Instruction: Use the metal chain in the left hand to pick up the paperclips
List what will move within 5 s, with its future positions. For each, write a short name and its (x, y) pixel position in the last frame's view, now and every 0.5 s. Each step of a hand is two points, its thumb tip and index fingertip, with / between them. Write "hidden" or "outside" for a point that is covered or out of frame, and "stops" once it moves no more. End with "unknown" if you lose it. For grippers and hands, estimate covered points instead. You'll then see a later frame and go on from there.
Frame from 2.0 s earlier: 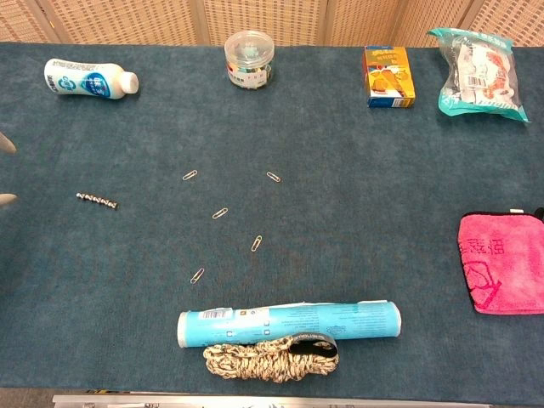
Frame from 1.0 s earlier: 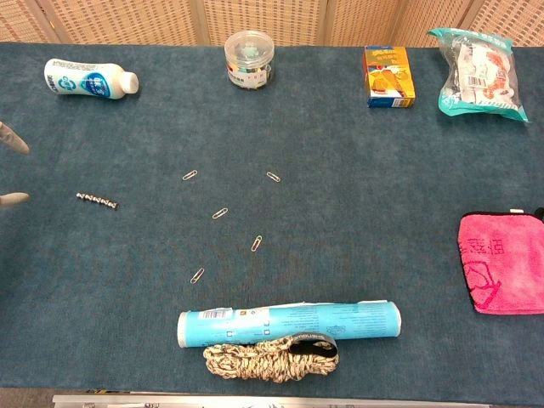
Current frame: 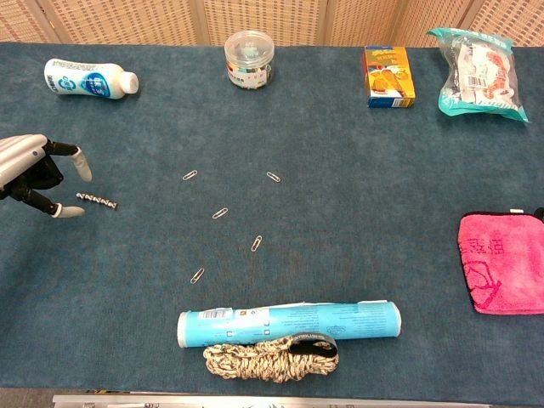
left robot hand: (83, 212)/(89, 179) (87, 204)/(93, 181) (89, 203)/(96, 186) (91, 202)/(97, 187) (90, 203)/(95, 189) (90, 204)/(92, 192) (89, 204)/(91, 193) (90, 204)/(92, 194) (90, 204)/(90, 196) stops

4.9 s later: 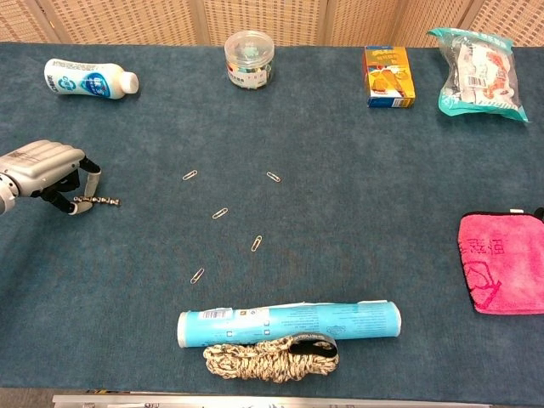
metal bead chain: (97, 201) (88, 194) (90, 188) (112, 171) (136, 164) (152, 166) (165, 169) (172, 173) (175, 173) (190, 188) (201, 203)
silver paperclip: (190, 175) (190, 175) (190, 175) (190, 175) (190, 175) (190, 175) (190, 175) (190, 172) (195, 170) (211, 185) (221, 202)
left robot hand: (91, 204)/(88, 196) (82, 198)/(78, 190) (84, 192)/(81, 185) (106, 176)/(103, 168) (130, 167)/(127, 160) (146, 170)/(143, 162) (159, 174)/(157, 166) (165, 177)/(162, 169) (168, 177)/(166, 169) (183, 192)/(180, 184) (193, 207)/(191, 199)

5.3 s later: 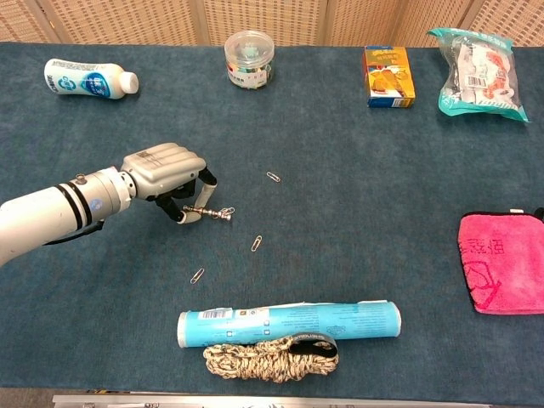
metal bead chain: (207, 212) (209, 217) (212, 235) (212, 255) (204, 260) (202, 253) (217, 236) (235, 234) (239, 239) (220, 226) (172, 199)
silver paperclip: (227, 212) (229, 216) (234, 235) (233, 255) (224, 260) (222, 253) (238, 236) (255, 234) (259, 239) (240, 226) (192, 195)
silver paperclip: (220, 213) (223, 215) (228, 233) (228, 252) (219, 257) (217, 250) (233, 233) (250, 231) (254, 236) (235, 223) (186, 195)
silver paperclip: (197, 275) (197, 275) (197, 275) (197, 275) (197, 271) (200, 258) (215, 241) (233, 239) (237, 243) (219, 231) (172, 203)
silver paperclip: (256, 243) (256, 243) (256, 243) (256, 243) (256, 243) (256, 243) (256, 243) (256, 243) (253, 243) (236, 229) (188, 200)
left robot hand: (200, 216)/(198, 208) (202, 221)/(200, 213) (205, 239)/(203, 231) (204, 258)/(202, 249) (196, 263)/(194, 255) (193, 256)/(192, 248) (209, 239)/(207, 231) (226, 237)/(225, 229) (232, 241)/(230, 233) (213, 230)/(211, 221) (166, 204)/(163, 195)

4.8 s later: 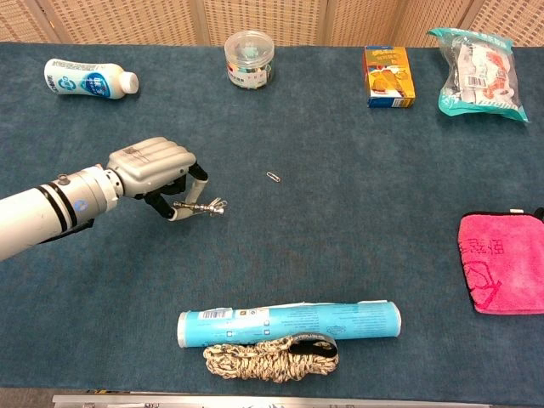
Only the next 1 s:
metal bead chain: (199, 207) (132, 185) (135, 193)
silver paperclip: (219, 205) (151, 181) (153, 185)
silver paperclip: (213, 203) (146, 184) (149, 185)
silver paperclip: (198, 212) (133, 190) (136, 196)
silver paperclip: (214, 209) (149, 185) (150, 189)
left robot hand: (192, 212)/(190, 203) (126, 191)/(122, 184) (109, 193)/(117, 162)

